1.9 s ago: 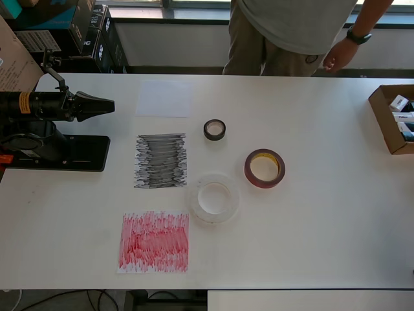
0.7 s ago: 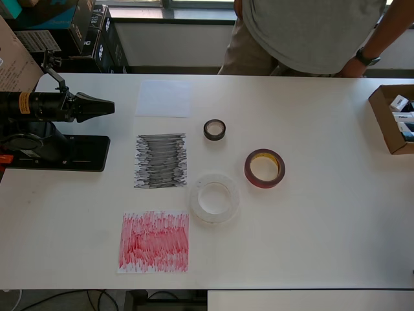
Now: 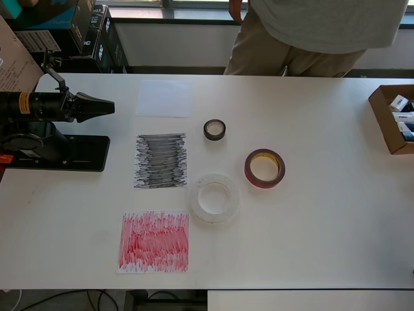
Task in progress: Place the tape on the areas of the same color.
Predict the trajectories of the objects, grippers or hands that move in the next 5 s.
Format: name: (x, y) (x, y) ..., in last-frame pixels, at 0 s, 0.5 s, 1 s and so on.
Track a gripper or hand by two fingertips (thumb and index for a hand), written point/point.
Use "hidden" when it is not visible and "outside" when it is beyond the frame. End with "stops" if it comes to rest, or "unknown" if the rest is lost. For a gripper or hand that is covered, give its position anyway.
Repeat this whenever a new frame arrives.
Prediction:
hand on the left: (245, 16)/(241, 24) (247, 12)/(244, 20) (234, 12)/(232, 21) (218, 13)/(216, 23) (188, 12)/(188, 24) (166, 13)/(169, 26) (171, 19)/(175, 31) (176, 19)/(179, 31) (178, 19)/(181, 32) (179, 21)/(181, 34) (181, 23)/(184, 36)
robot's right gripper: (114, 107)/(114, 107) (114, 107)/(114, 107) (114, 107)/(114, 107) (114, 107)/(114, 107) (114, 107)/(114, 107) (114, 108)/(114, 108) (112, 104)/(112, 104) (108, 93)/(108, 93) (104, 86)/(103, 86) (76, 63)/(76, 63) (43, 37)/(43, 37)

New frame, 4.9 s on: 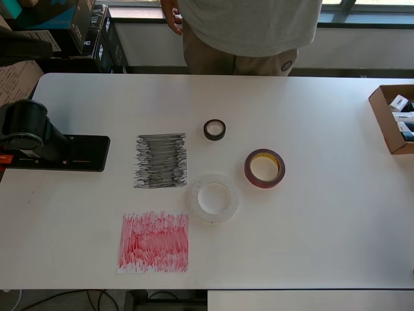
hand on the left: (179, 22)/(182, 35) (190, 29)/(192, 42) (201, 36)/(203, 49) (206, 43)/(206, 55) (192, 46)/(187, 57) (192, 47)/(187, 57) (180, 39)/(173, 48) outside outside outside (208, 18)/(206, 25)
hand on the right: outside outside outside outside outside outside outside outside outside (290, 121)/(276, 132) (296, 89)/(293, 98)
robot's right gripper: (51, 49)/(51, 49) (69, 10)/(69, 10) (135, 35)/(135, 35) (144, 81)/(145, 81) (138, 98)/(138, 98) (136, 101)/(137, 101) (132, 100)/(132, 100) (132, 99)/(132, 100) (132, 99)/(132, 100) (132, 96)/(132, 96) (134, 99)/(134, 99)

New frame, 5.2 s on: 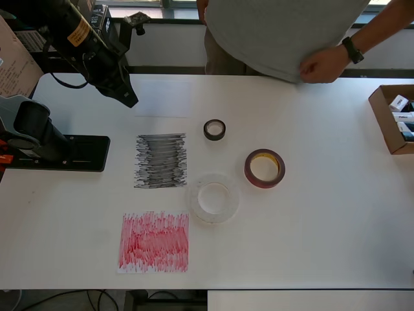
hand on the left: (208, 18)/(206, 25) (212, 23)/(210, 32) (216, 29)/(214, 38) (219, 34)/(217, 44) (217, 35)/(215, 44) stops
hand on the right: (301, 69)/(305, 75) (309, 71)/(314, 78) (318, 74)/(323, 80) (327, 76)/(332, 82) (325, 76)/(331, 82) stops
robot's right gripper: (134, 99)/(134, 99) (135, 94)/(137, 96) (136, 93)/(139, 95) (135, 94)/(140, 98) (136, 95)/(139, 97) (135, 92)/(140, 96) (136, 95)/(139, 97) (150, 108)/(154, 112) (168, 115)/(172, 119) (187, 102)/(191, 105) (211, 119)/(215, 123)

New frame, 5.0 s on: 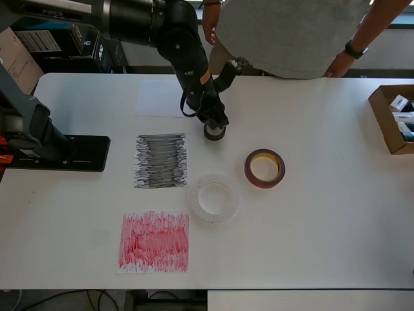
hand on the left: (215, 36)/(213, 45) (215, 36)/(213, 46) (215, 35)/(213, 45) (215, 32)/(213, 41) outside outside outside outside (213, 16)/(210, 25) (218, 23)/(214, 33) (227, 32)/(222, 41)
hand on the right: (323, 75)/(329, 80) (323, 75)/(329, 80) (323, 75)/(329, 80) (320, 74)/(324, 78) (320, 71)/(321, 76) (320, 68)/(322, 74) (315, 62)/(318, 67) (311, 54)/(314, 59) (311, 45)/(313, 50) (319, 57)/(322, 62) (330, 70)/(333, 75)
robot's right gripper: (211, 119)/(215, 123) (212, 109)/(216, 113) (209, 110)/(213, 113) (211, 114)/(215, 118) (211, 118)/(215, 122) (229, 123)/(233, 126) (227, 117)/(231, 120) (218, 123)/(221, 127) (217, 124)/(221, 128) stops

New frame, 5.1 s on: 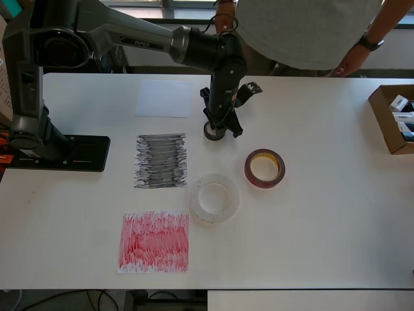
hand on the left: (228, 34)/(224, 42) (235, 35)/(230, 44) stops
hand on the right: (332, 73)/(336, 77) (345, 74)/(349, 79) (348, 76)/(352, 82) stops

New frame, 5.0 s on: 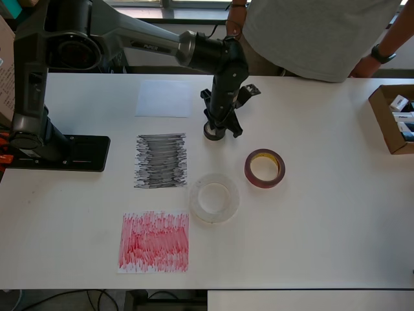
small black tape roll: (215, 130) (215, 130) (215, 130) (214, 131) (215, 129) (222, 122) (221, 114) (212, 100) (203, 93) (189, 91) (174, 90)
hand on the left: (238, 36)/(232, 46) (237, 37)/(230, 47) (229, 29)/(225, 38) (216, 14)/(213, 21) (207, 11)/(202, 18) (206, 14)/(203, 22) (208, 23)/(203, 31) outside outside outside (226, 39)/(223, 47)
hand on the right: (350, 76)/(354, 84) (348, 73)/(352, 80) (335, 60)/(339, 67) (314, 44)/(317, 51) (309, 39)/(312, 45) (310, 43)/(313, 49) (313, 63)/(316, 69) (323, 72)/(327, 77) (330, 75)/(336, 80) (332, 76)/(338, 81) (334, 76)/(340, 82)
robot's right gripper: (215, 128)/(219, 132) (215, 131)/(219, 135) (215, 131)/(219, 135) (215, 136)/(219, 140) (216, 133)/(218, 135) (227, 128)/(229, 130) (224, 117)/(226, 119) (215, 103)/(217, 104) (213, 92)/(215, 93) (201, 74)/(203, 75) (181, 88)/(183, 90)

